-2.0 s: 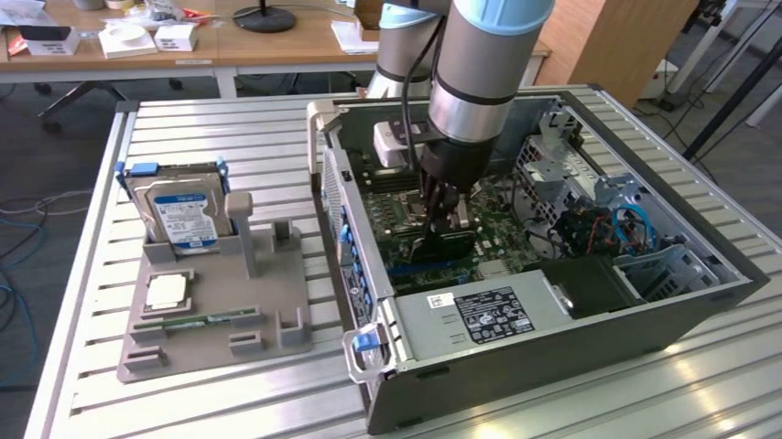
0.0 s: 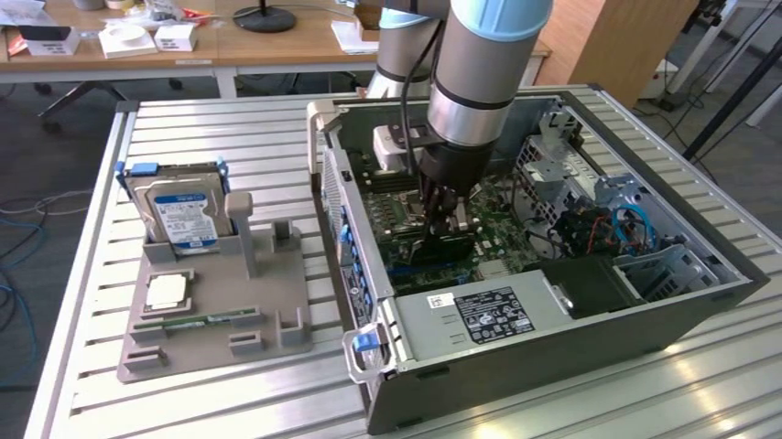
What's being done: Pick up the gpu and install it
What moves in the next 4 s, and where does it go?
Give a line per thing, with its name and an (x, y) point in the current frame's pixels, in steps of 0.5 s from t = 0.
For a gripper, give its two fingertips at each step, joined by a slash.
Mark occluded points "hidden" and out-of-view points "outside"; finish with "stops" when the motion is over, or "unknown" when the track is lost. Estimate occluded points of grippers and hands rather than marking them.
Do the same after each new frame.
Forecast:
gripper: (430, 239)/(430, 240) (429, 240)/(429, 240) (430, 237)/(430, 237) (432, 230)/(432, 230) (434, 221)/(434, 221) (437, 211)/(437, 212) (439, 204)/(439, 204) (441, 198)/(441, 198) (443, 191)/(443, 191)

